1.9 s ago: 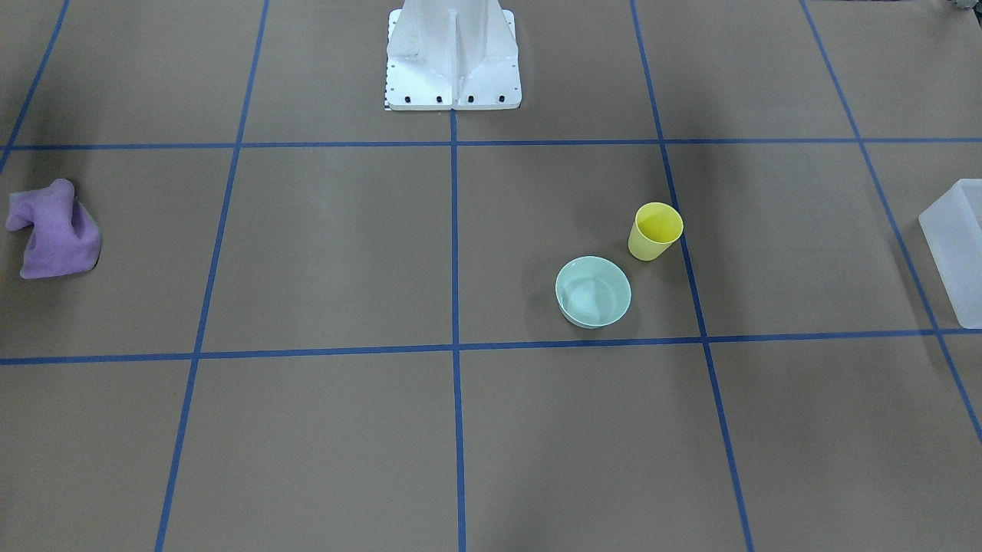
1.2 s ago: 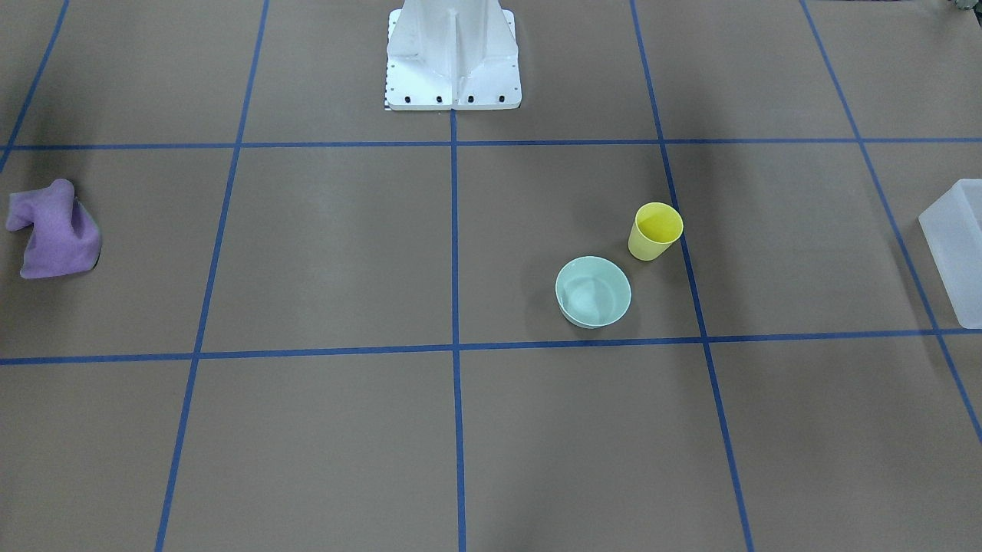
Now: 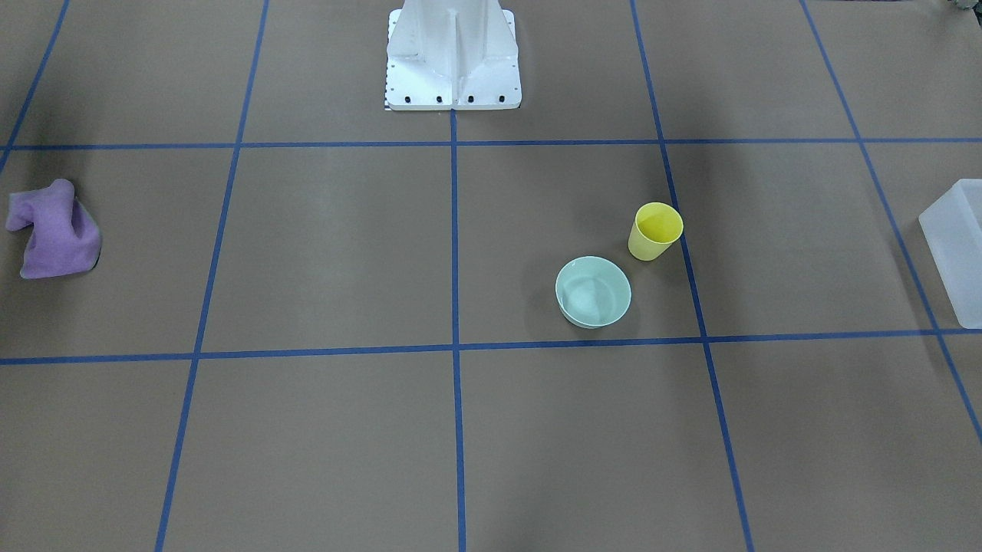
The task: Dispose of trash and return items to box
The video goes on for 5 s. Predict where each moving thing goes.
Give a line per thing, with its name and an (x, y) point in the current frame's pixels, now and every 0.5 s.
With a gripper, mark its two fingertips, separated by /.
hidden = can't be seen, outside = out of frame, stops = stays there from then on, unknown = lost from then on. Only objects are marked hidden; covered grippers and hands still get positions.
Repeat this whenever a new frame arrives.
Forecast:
robot's left gripper: outside outside outside outside/(961, 180) (883, 168)/(834, 172) (764, 188)/(718, 198) (696, 218)/(652, 231) (703, 215)/(659, 227) (704, 217)/(661, 230) (695, 217)/(655, 228) (669, 221)/(664, 222)

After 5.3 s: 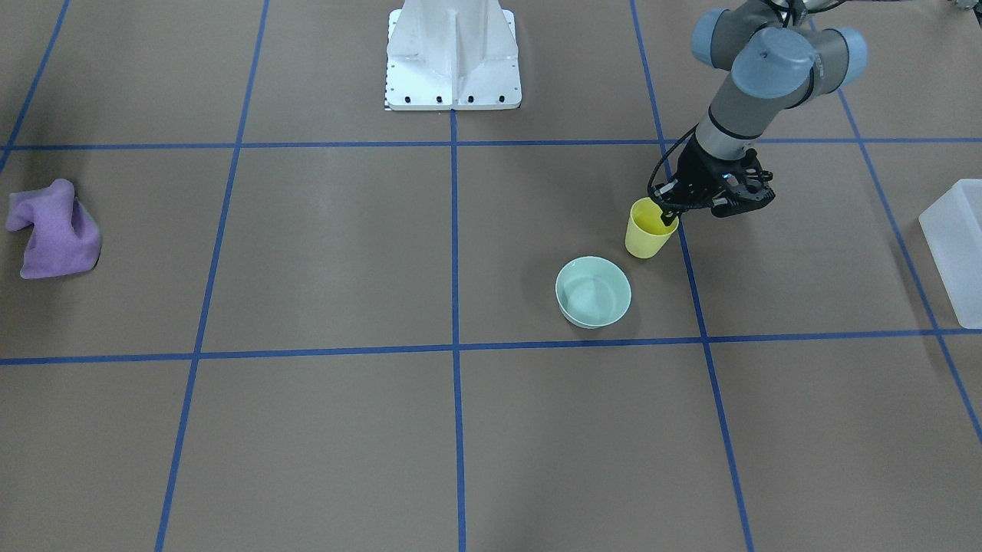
yellow cup: (651, 227) (762, 211) (873, 196) hidden hidden hidden hidden hidden hidden hidden hidden
robot's left gripper: (678, 200)/(677, 200) (775, 180)/(774, 180) (977, 186)/(975, 186) outside outside outside outside outside outside outside (933, 240)/(894, 260)

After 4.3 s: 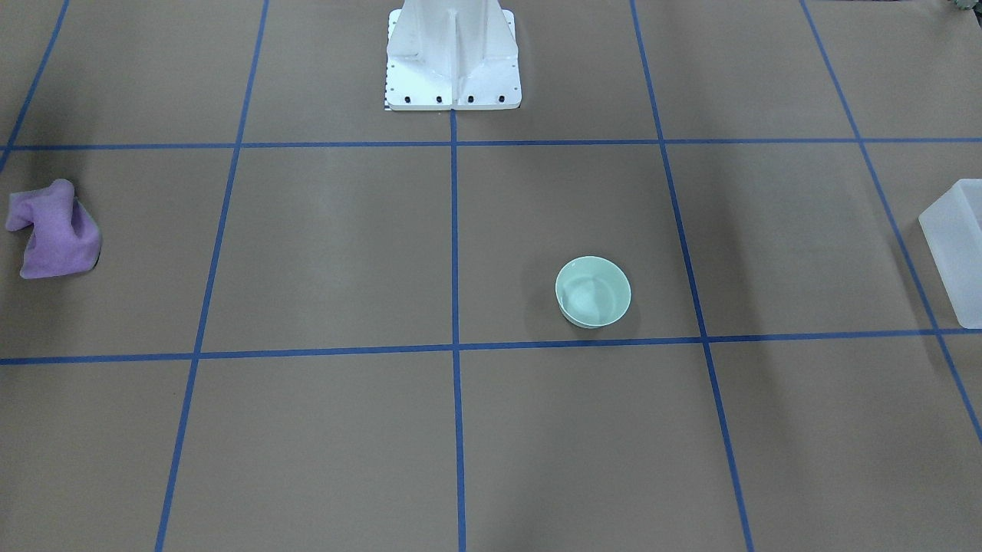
robot's left gripper: outside outside/(969, 255) (840, 240)/(802, 262) (817, 235)/(780, 256) (817, 234)/(780, 255) (815, 229)/(778, 249) (786, 231)/(748, 251) (751, 230)/(711, 249) (732, 242)/(692, 260) (720, 252)/(681, 269) (676, 254)/(637, 272)
robot's right gripper: outside outside outside (44, 232)/outside (80, 229)/(30, 251) (81, 236)/(41, 254) (47, 250)/(42, 252) outside outside outside outside

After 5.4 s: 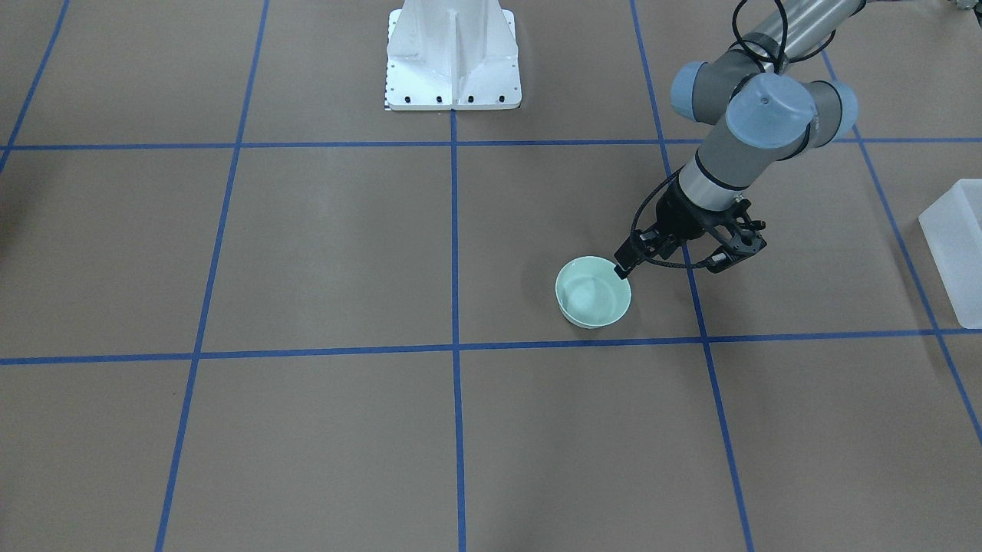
mint green bowl: (592, 291) (592, 291) (592, 291) (589, 289) (586, 288) (614, 276) (709, 253) (852, 238) (976, 225) hidden hidden
robot's left gripper: (659, 257)/(621, 275) (661, 256)/(622, 275) (660, 258)/(622, 278) (642, 264)/(604, 282) (618, 273)/(604, 280) (620, 264)/(619, 265) (727, 238)/(727, 238) (902, 221)/(902, 221) outside outside outside

